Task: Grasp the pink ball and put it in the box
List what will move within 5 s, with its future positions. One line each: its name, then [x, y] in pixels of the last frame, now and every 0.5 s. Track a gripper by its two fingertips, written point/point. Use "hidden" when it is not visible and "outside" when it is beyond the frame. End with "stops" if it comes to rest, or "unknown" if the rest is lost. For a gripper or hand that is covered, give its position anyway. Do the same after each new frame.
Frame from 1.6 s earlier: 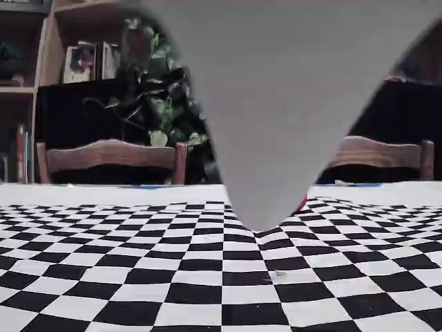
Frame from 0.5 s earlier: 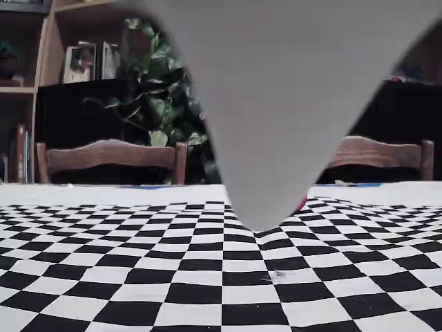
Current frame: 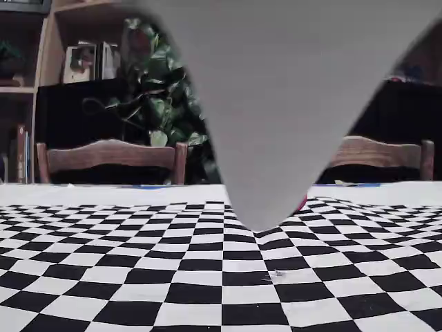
pink faceted ball: [289, 195] [289, 195] [289, 195] [289, 195] [289, 195] [289, 195] [288, 195] [285, 195] [281, 195] [266, 195] [234, 196]

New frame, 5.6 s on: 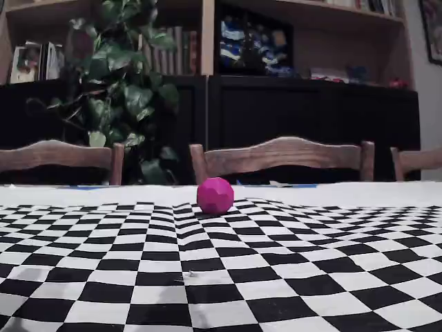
pink faceted ball: [215, 196] [214, 196] [213, 196] [213, 196] [215, 195] [216, 195] [216, 195] [216, 194] [218, 194] [224, 194] [225, 194]
white robot gripper: outside outside outside [133, 33]/[267, 31] [142, 47]/[264, 45] [150, 63]/[262, 63] [158, 85]/[260, 85] [164, 108]/[258, 108] [170, 129]/[256, 129] [174, 145]/[255, 144] [177, 154]/[254, 153]

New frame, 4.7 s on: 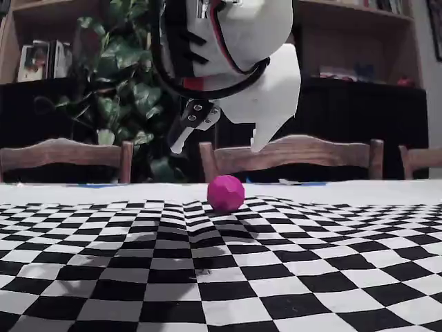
pink faceted ball: [226, 194] [224, 194] [222, 194] [220, 194] [217, 193] stops
white robot gripper: [176, 151]/[255, 150] [178, 157]/[254, 156] [180, 162]/[253, 161] [181, 166]/[252, 166] [183, 171]/[252, 171] [184, 175]/[251, 175] [184, 178]/[251, 178] [185, 182]/[251, 182] [185, 185]/[251, 185] stops

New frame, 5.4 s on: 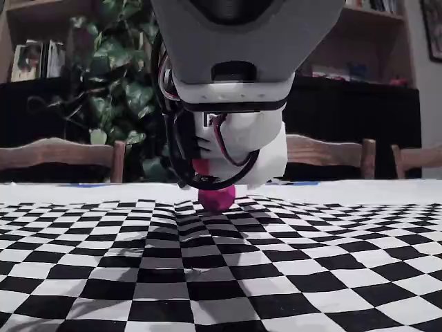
pink faceted ball: [216, 194] [218, 194] [220, 194] [221, 194] [221, 194] [220, 194] [223, 194] [228, 194] [232, 194] [232, 174] [232, 155]
white robot gripper: [186, 188]/[250, 188] [186, 188]/[250, 188] [186, 188]/[249, 189] [186, 190]/[249, 190] [187, 193]/[249, 193] [188, 196]/[249, 195] [194, 196]/[250, 196] [203, 195]/[251, 195] [213, 194]/[251, 194] [212, 176]/[252, 176] [211, 157]/[252, 157]

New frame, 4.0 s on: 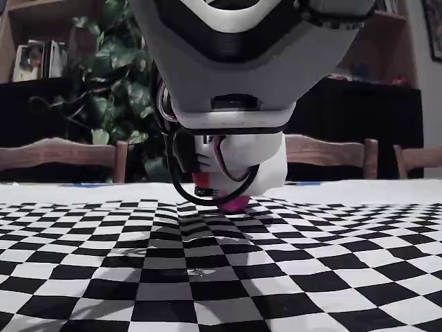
pink faceted ball: [232, 194] [232, 174] [232, 155] [231, 133] [231, 102] [231, 71] [230, 41] [228, 15] [227, 0] stops
white robot gripper: [213, 194]/[251, 194] [212, 176]/[252, 176] [211, 157]/[252, 157] [209, 137]/[252, 136] [207, 108]/[254, 107] [205, 79]/[256, 77] [203, 56]/[258, 54] outside outside outside [182, 5]/[273, 2]

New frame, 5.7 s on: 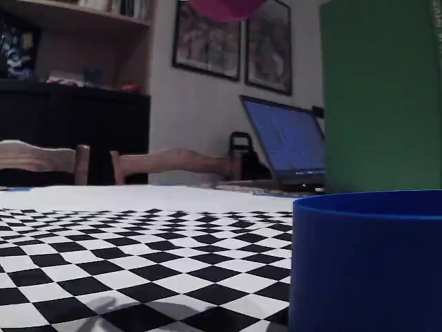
pink faceted ball: [227, 0] [227, 0] [228, 0] [229, 3] [229, 10] [229, 40] [229, 77] [229, 105] [230, 119] [230, 134] [230, 142]
white robot gripper: [181, 0]/[273, 0] [181, 2]/[274, 1] [181, 4]/[275, 2] [180, 12]/[276, 10] [177, 29]/[279, 26] [174, 61]/[282, 58] [171, 97]/[285, 94] [170, 124]/[287, 121] [170, 139]/[288, 136] [169, 153]/[289, 150] [169, 162]/[289, 158]

